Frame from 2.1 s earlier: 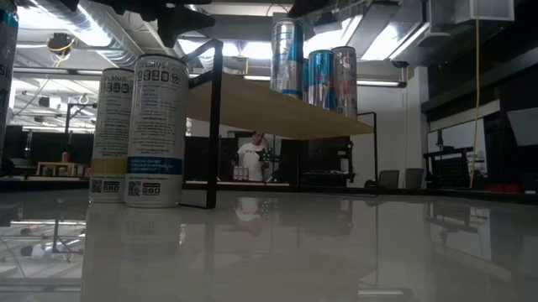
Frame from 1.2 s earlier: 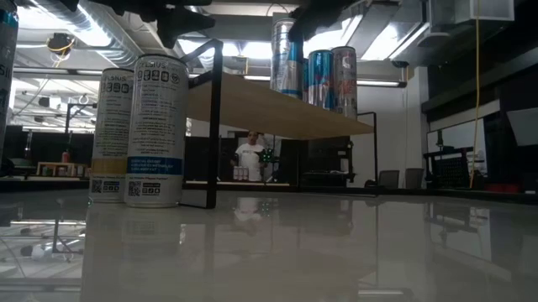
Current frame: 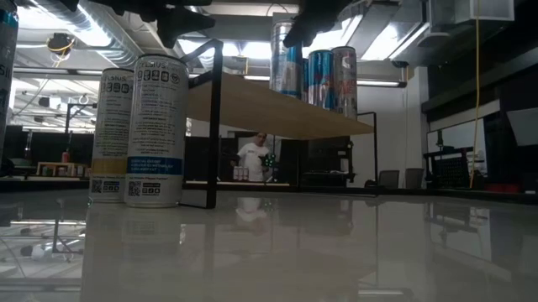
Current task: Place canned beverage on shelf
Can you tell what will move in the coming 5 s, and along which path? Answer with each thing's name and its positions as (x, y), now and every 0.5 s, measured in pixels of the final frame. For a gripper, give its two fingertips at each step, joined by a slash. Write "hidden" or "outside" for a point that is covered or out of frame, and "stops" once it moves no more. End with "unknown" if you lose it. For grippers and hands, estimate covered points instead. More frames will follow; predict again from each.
blue and silver Red Bull can: (286, 61) (279, 65) (280, 65) (279, 66) stops
robot's right gripper: (287, 44)/(281, 54) (275, 47)/(280, 57) (275, 52)/(286, 61) (274, 49)/(285, 61) (272, 47)/(283, 60) (272, 47)/(283, 60) (272, 46)/(283, 60) (270, 42)/(280, 57) (268, 40)/(279, 56) (268, 40)/(279, 56) (262, 32)/(278, 56)

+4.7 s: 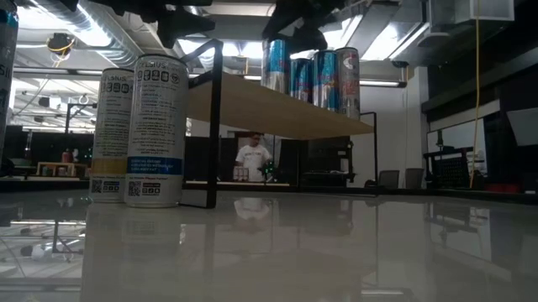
robot's left gripper: (217, 26)/(212, 4) (219, 28)/(215, 6) (248, 46)/(252, 29) (256, 66)/(266, 54) (260, 65)/(271, 55) stops
robot's right gripper: (267, 38)/(278, 56) (262, 32)/(277, 55) (261, 6)/(274, 31) (267, 1)/(277, 22) (267, 0)/(276, 22) outside/(265, 3) (286, 18)/(272, 27) (279, 46)/(267, 52) (278, 54)/(269, 62) (274, 56)/(273, 64) (270, 56)/(275, 67)

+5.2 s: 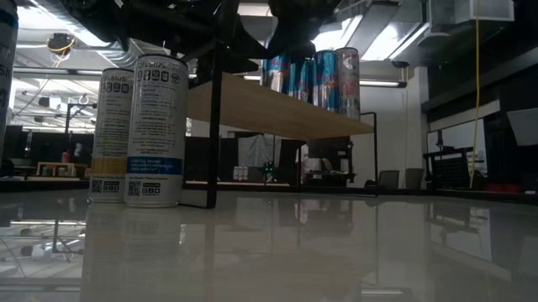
robot's left gripper: (260, 67)/(270, 57) (260, 67)/(270, 57) (260, 67)/(270, 57) (260, 67)/(270, 57) (261, 63)/(271, 52) (262, 51)/(271, 37) (262, 51)/(271, 37) (260, 52)/(270, 40) (255, 56)/(267, 46) (256, 56)/(268, 45) (254, 63)/(271, 50)
robot's right gripper: (270, 55)/(275, 67) (268, 54)/(275, 67) (267, 53)/(276, 67) (267, 53)/(275, 67) (263, 45)/(275, 68) (258, 40)/(270, 64) (264, 19)/(273, 43) outside outside (389, 11)/(368, 39) (392, 11)/(368, 42)

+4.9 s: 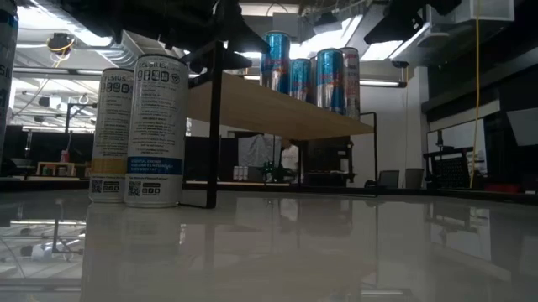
blue and silver Red Bull can: (275, 66) (275, 66) (275, 66) (275, 66) (277, 66) (277, 66) (277, 66) (273, 68) (266, 71) (262, 76) (266, 79)
robot's left gripper: (253, 63)/(270, 51) (255, 64)/(271, 51) (259, 64)/(273, 50) (261, 52)/(275, 35) (266, 50)/(282, 33) (272, 60)/(288, 46) (276, 58)/(286, 49) (272, 57)/(282, 49) (263, 61)/(274, 55) (260, 65)/(270, 59) (260, 72)/(270, 67)

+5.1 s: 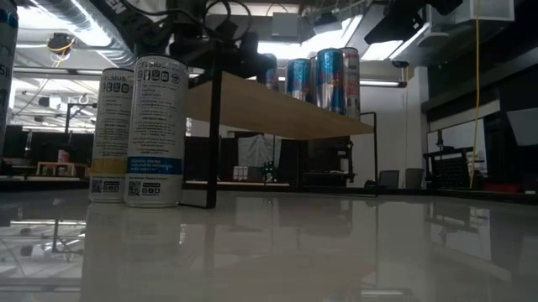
blue and silver Red Bull can: (266, 80) (277, 83) (284, 84) stops
robot's left gripper: (265, 70)/(274, 64) (277, 78)/(286, 73) (280, 81)/(290, 75) (280, 81)/(292, 74) (280, 81)/(293, 74) (278, 82)/(293, 73) (276, 77)/(292, 68) (269, 54)/(283, 41) (246, 8)/outside (201, 34)/(215, 18) (145, 82)/(172, 75)

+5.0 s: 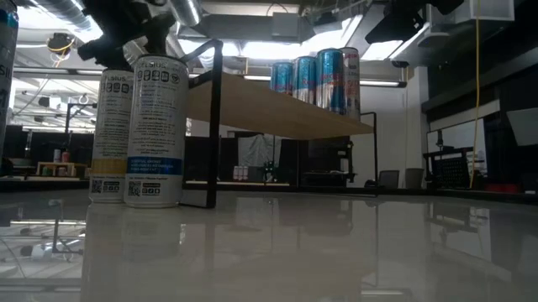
silver can with red lettering: hidden hidden hidden hidden hidden hidden hidden (183, 39) (204, 36) (221, 39) (221, 40)
robot's left gripper: (145, 82)/(172, 75) (138, 102)/(169, 98) (132, 117)/(165, 118) (132, 124)/(164, 127) (137, 123)/(160, 126) (139, 108)/(159, 110) (160, 69)/(173, 67) (182, 26)/(192, 13) (206, 31)/(215, 15) (221, 33)/(230, 16) (221, 34)/(231, 13)

